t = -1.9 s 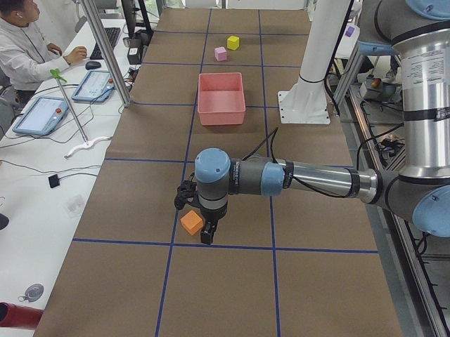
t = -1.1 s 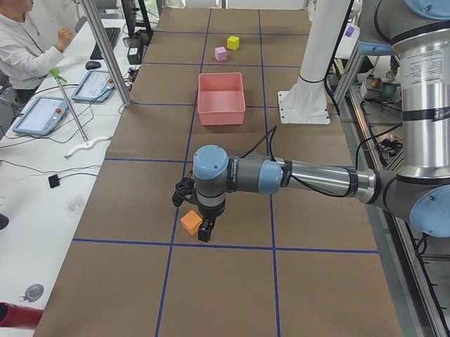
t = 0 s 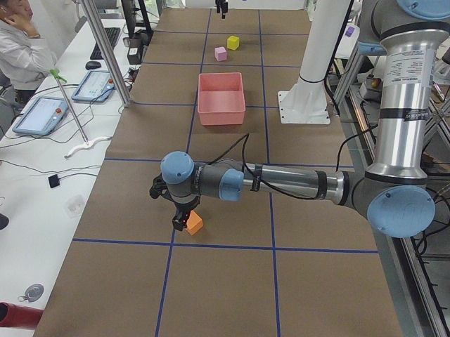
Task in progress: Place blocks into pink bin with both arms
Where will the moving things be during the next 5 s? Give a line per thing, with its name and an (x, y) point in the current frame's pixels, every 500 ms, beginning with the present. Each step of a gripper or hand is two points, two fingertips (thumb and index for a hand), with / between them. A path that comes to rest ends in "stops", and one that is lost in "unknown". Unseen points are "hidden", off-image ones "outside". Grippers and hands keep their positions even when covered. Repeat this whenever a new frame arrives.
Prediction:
orange block: (191, 223) (191, 223) (191, 223) (192, 222) (192, 222) (193, 221) (197, 187) (203, 147) (209, 110) (222, 95) hidden
human hand on the right: (8, 21)/(9, 16) (10, 20)/(12, 14) (13, 18)/(14, 12) (17, 17)/(19, 11) (22, 16)/(24, 10) (26, 15)/(29, 10) (28, 15)/(30, 10) (29, 14)/(31, 10) stops
robot's left gripper: (185, 226)/(197, 204) (180, 235)/(195, 216) (182, 229)/(199, 213) (185, 227)/(201, 213) (186, 229)/(202, 214) (189, 227)/(200, 218) (185, 198)/(195, 189) (193, 151)/(198, 140) (212, 112)/(213, 103) (225, 99)/(226, 90) (221, 108)/(226, 95)
robot's right gripper: (223, 18)/(219, 13) (222, 24)/(217, 19) (222, 25)/(217, 20) (222, 25)/(217, 20) (222, 25)/(217, 20) (222, 25)/(218, 20) (222, 25)/(218, 20) (222, 25)/(218, 20) (222, 25)/(218, 20) (222, 30)/(219, 24) (223, 37)/(219, 31)

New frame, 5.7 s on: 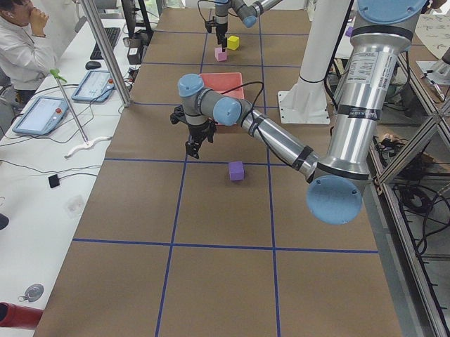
pink block: (221, 53) (221, 53) (221, 53) (220, 53) (216, 50) (218, 66) (220, 83) (221, 92) stops
robot's left gripper: (197, 157)/(211, 143) (196, 161)/(210, 146) (196, 160)/(210, 146) (197, 161)/(210, 146) (197, 161)/(210, 146) (197, 161)/(209, 146) (203, 160)/(211, 144) (215, 164)/(223, 150) (229, 170)/(229, 154) (234, 172)/(233, 157) (240, 176)/(239, 161)
robot's right gripper: (224, 51)/(219, 44) (225, 54)/(221, 47) (225, 57)/(220, 50) (221, 60)/(218, 55) (219, 56)/(217, 51) (218, 68)/(219, 63) (221, 79)/(222, 73) (221, 79)/(223, 71) (211, 66)/(213, 58) (205, 55)/(205, 47) (206, 53)/(205, 45)

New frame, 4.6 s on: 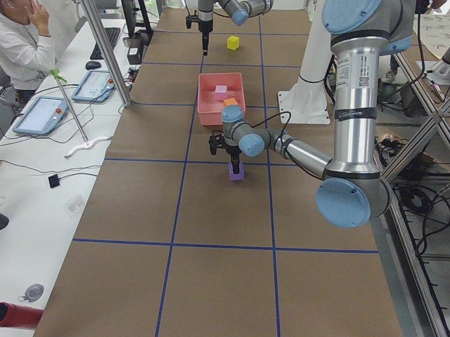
purple block: (236, 171) (236, 171) (234, 155) (225, 127) (214, 97) (216, 102) (219, 108) stops
human hand on the right: (30, 12)/(32, 3) (28, 11)/(31, 3) (25, 14)/(26, 7) (23, 15)/(23, 8) (21, 15)/(22, 9) (33, 15)/(37, 10) (42, 14)/(46, 9) (41, 12)/(46, 7) (37, 12)/(41, 6) (33, 11)/(37, 5) (33, 12)/(36, 6)
robot's left gripper: (236, 173)/(235, 158) (240, 176)/(239, 161) (239, 162)/(239, 152) (231, 124)/(231, 116) (219, 100)/(219, 92) (215, 98)/(215, 87) (220, 116)/(224, 103) (222, 120)/(226, 107) stops
robot's right gripper: (205, 55)/(205, 47) (206, 53)/(205, 45) (205, 50)/(204, 41) (211, 44)/(208, 36) (217, 40)/(213, 32) (223, 35)/(219, 28) (231, 34)/(227, 27) (235, 37)/(228, 32) (238, 39)/(228, 34) (238, 41)/(229, 36) (239, 45)/(230, 40)

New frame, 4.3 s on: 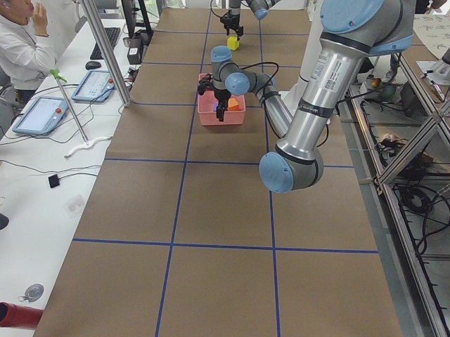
yellow block: (233, 43) (232, 44) (232, 44) (231, 45) hidden hidden hidden hidden hidden (233, 91) (233, 91)
robot's left gripper: (222, 121)/(226, 108) (222, 122)/(226, 109) (222, 122)/(226, 109) (222, 122)/(226, 109) (222, 122)/(226, 109) (222, 123)/(226, 110) (222, 124)/(226, 111) (221, 123)/(226, 110) (214, 129)/(220, 116) (199, 161)/(209, 146) (190, 209)/(203, 190)
robot's right gripper: (238, 40)/(229, 35) (239, 43)/(230, 39) (236, 46)/(230, 43) (230, 49)/(226, 46) (219, 57)/(220, 55) (218, 68)/(220, 66) (218, 72)/(222, 68) (218, 72)/(221, 67) (211, 62)/(213, 55) (207, 41)/(206, 34) (213, 20)/(209, 13)

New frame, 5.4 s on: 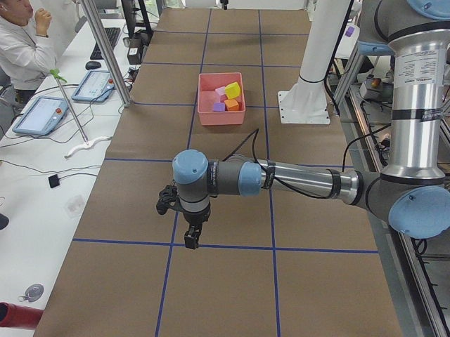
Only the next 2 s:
human hand on the right: (37, 14)/(41, 9) (46, 19)/(51, 18) (49, 21)/(54, 21) (41, 17)/(46, 14) (34, 13)/(37, 8)
robot's left gripper: (195, 245)/(205, 221) (207, 250)/(214, 225) (205, 247)/(213, 222) (205, 240)/(213, 216) (205, 240)/(213, 216)

